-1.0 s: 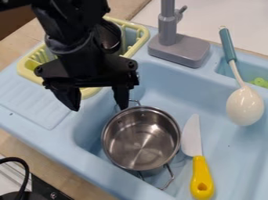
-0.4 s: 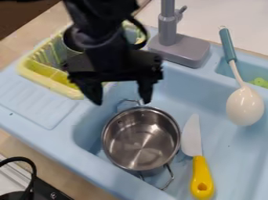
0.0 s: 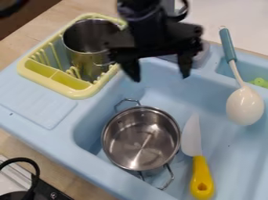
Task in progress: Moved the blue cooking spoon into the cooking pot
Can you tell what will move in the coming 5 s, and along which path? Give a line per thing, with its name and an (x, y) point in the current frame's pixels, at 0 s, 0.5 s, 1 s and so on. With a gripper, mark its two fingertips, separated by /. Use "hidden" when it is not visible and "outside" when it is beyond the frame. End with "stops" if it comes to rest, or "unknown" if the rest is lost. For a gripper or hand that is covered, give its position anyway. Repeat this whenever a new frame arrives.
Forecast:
white ladle with blue handle: (240, 82) (240, 82) (240, 82) (240, 82) (240, 82) (244, 83) (248, 86) (252, 88) (231, 97) (202, 107) (164, 103)
black robot gripper: (137, 81)/(186, 78) (183, 61)/(230, 54) (211, 51)/(257, 44) (223, 51)/(266, 45) (222, 54)/(266, 48) (233, 66)/(266, 61) (240, 72)/(265, 70) (247, 79)/(263, 78) (224, 85)/(241, 84) (195, 90)/(213, 89) (155, 86)/(174, 82)

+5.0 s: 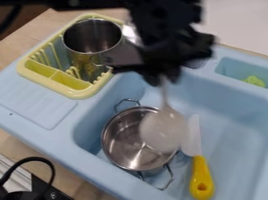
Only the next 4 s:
white ladle with blue handle: (164, 103) (132, 71) (115, 45) (98, 19) (86, 6) (90, 20) (96, 42) stops
black robot gripper: (155, 86)/(174, 82) (121, 58)/(137, 54) (103, 35)/(118, 31) (85, 12)/(99, 8) (73, 1)/(87, 0) (75, 14)/(90, 10) (74, 27)/(106, 16) (77, 32)/(113, 20) (88, 51)/(129, 39)

